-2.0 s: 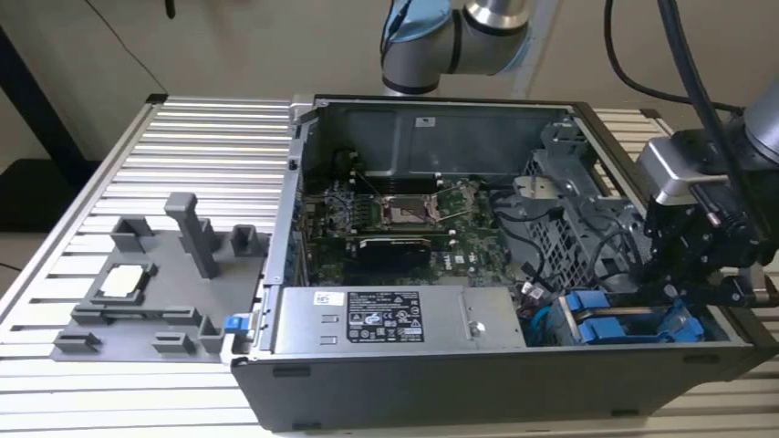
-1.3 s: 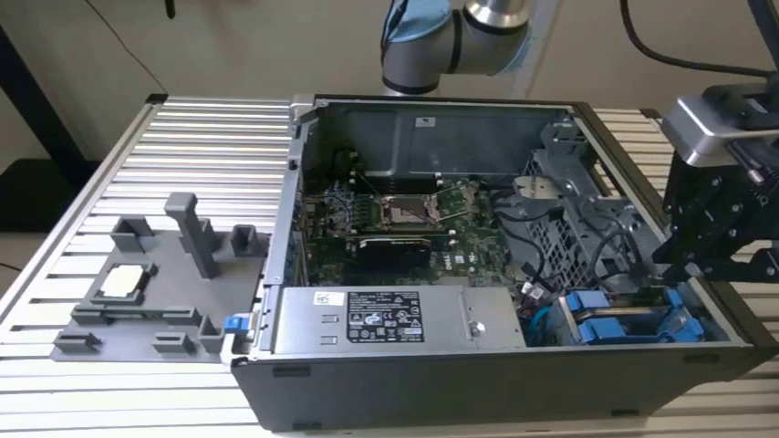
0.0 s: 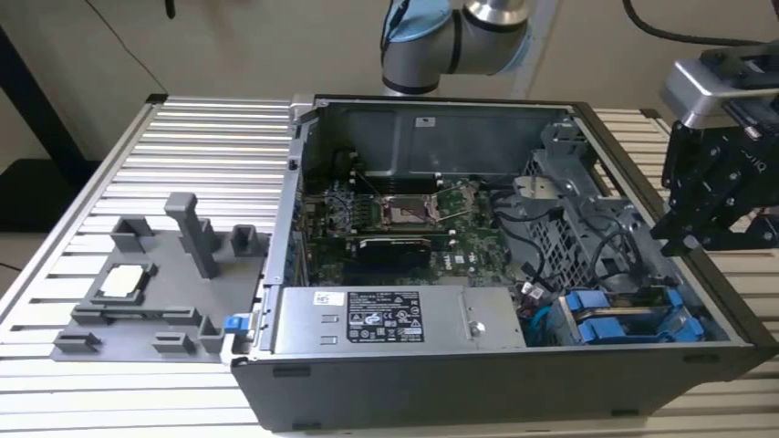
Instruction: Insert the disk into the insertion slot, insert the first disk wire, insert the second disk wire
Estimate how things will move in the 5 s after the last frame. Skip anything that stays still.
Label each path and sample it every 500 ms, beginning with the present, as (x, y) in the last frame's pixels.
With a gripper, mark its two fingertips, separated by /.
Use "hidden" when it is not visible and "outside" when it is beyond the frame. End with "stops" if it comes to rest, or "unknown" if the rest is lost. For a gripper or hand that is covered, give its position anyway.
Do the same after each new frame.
gripper: (664, 235)/(674, 250) (651, 218)/(660, 232) (639, 202)/(647, 215) (630, 194)/(638, 206) (614, 194)/(622, 207) (600, 194)/(607, 207) (595, 195)/(602, 207) (595, 194)/(602, 207) (590, 195)/(597, 208) (581, 196)/(588, 208) (570, 197)/(577, 210)

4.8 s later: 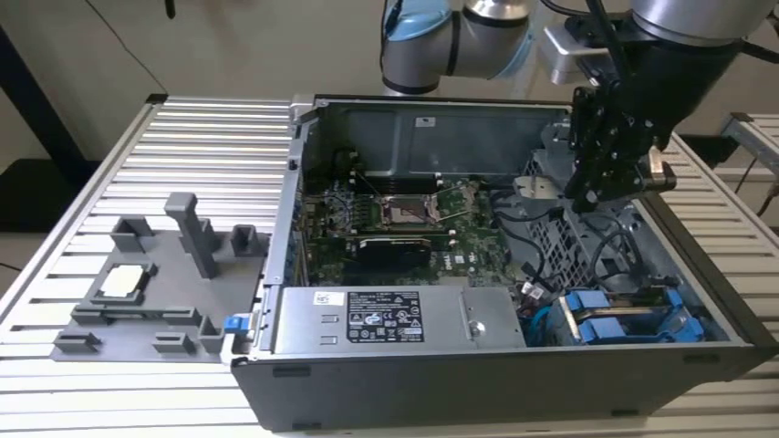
gripper: (575, 196)/(582, 209) (562, 198)/(569, 211) (554, 200)/(561, 212) (549, 202)/(556, 214) (546, 203)/(554, 216) (546, 204)/(553, 217) (546, 204)/(553, 217) (548, 208)/(551, 214) (548, 208)/(551, 213) stops

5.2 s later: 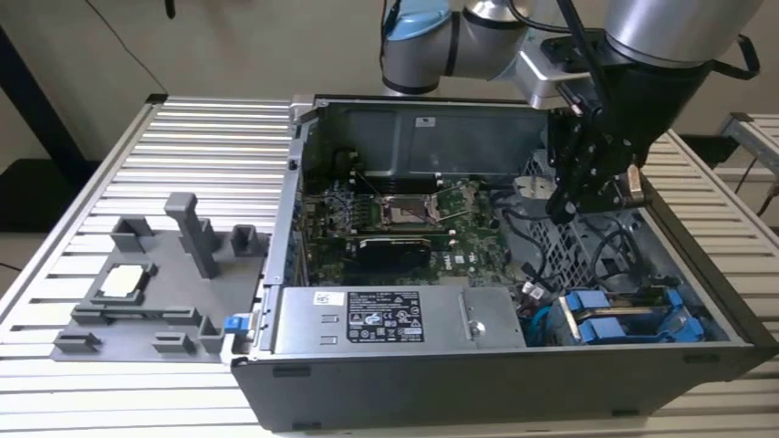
black disk cable: (531, 218) (538, 221) (545, 225) (554, 230) (565, 234) (574, 238) (580, 241) (583, 243) stops
gripper: (557, 214)/(560, 218) (568, 220)/(571, 225) (578, 229)/(581, 234) (587, 240)/(591, 245) (598, 252)/(601, 257) (610, 262)/(614, 267) (623, 265)/(627, 271) (630, 269)/(634, 275) (630, 274)/(634, 280) stops

